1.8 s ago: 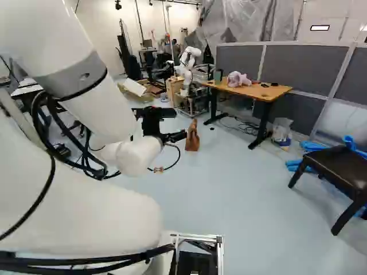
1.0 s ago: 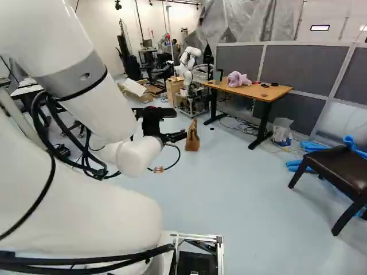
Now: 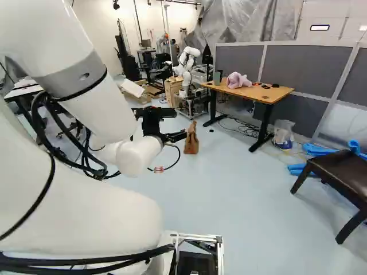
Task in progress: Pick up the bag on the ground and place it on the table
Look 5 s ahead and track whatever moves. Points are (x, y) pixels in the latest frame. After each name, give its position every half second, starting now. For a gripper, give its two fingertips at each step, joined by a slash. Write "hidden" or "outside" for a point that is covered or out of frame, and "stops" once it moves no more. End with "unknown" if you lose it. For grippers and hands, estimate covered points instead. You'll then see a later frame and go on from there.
brown paper bag: (192, 140) (190, 143) (189, 146) (188, 149) (187, 153) (186, 156) (185, 160) (184, 164) (183, 167) (182, 171) (181, 176)

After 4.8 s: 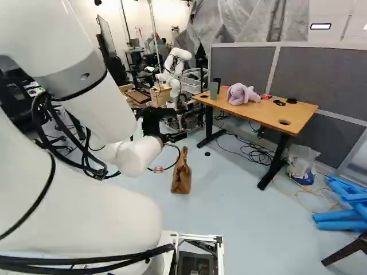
brown paper bag: (182, 174) (181, 179) (180, 184) (179, 188) stops
black robot gripper: (136, 112)/(173, 113) (136, 112)/(173, 113) (136, 112)/(173, 113) (137, 112)/(174, 112) (141, 109)/(177, 109) (145, 106)/(179, 107) (149, 111)/(182, 112) (154, 127)/(184, 128) (158, 145)/(186, 146) (160, 153)/(186, 153) (161, 157)/(187, 157)

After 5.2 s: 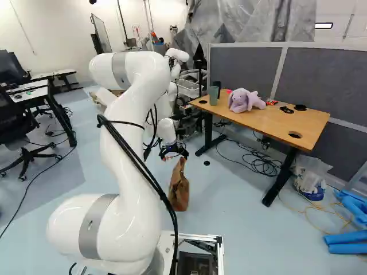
black robot gripper: (162, 158)/(187, 158) (163, 160)/(188, 160) (165, 162)/(188, 162) (166, 165)/(188, 164) (168, 167)/(189, 167) (169, 170)/(189, 170) (170, 173)/(189, 173) (171, 176)/(189, 176) (176, 177)/(185, 177) (178, 177)/(182, 176) (177, 174)/(181, 174)

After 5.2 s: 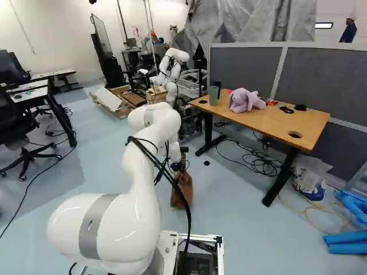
brown paper bag: (182, 186) (182, 183) (182, 180) (181, 177) (181, 174) (180, 170) (180, 167) (179, 164) (178, 162) (178, 160) (177, 159)
black robot gripper: (177, 173)/(181, 172) (177, 170)/(181, 169) (176, 167)/(180, 166) (176, 164)/(180, 163) (175, 161)/(179, 160) (175, 157)/(179, 157) (174, 154)/(178, 153) (174, 151)/(178, 150) (173, 148)/(177, 147) (172, 146)/(177, 145) (171, 143)/(175, 142)

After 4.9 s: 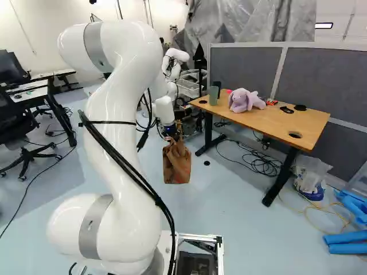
brown paper bag: (177, 159) (176, 157) (175, 154) (174, 152) (174, 147) (173, 140) (173, 135) (173, 134) (173, 134) (173, 132) (173, 124)
black robot gripper: (171, 143)/(175, 143) (170, 140)/(174, 139) (169, 136)/(173, 136) (168, 133)/(173, 133) (167, 128)/(172, 128) (166, 122)/(171, 121) (166, 116)/(171, 115) (166, 114)/(171, 113) (166, 113)/(171, 112) (166, 110)/(171, 110) (165, 103)/(171, 102)

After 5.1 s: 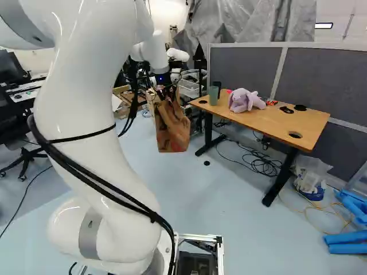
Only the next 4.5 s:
brown paper bag: (173, 123) (172, 116) (171, 112) (170, 107) stops
black robot gripper: (165, 101)/(170, 100) (165, 94)/(170, 93) (162, 88)/(168, 87) (162, 82)/(168, 81) (162, 79)/(168, 79) stops

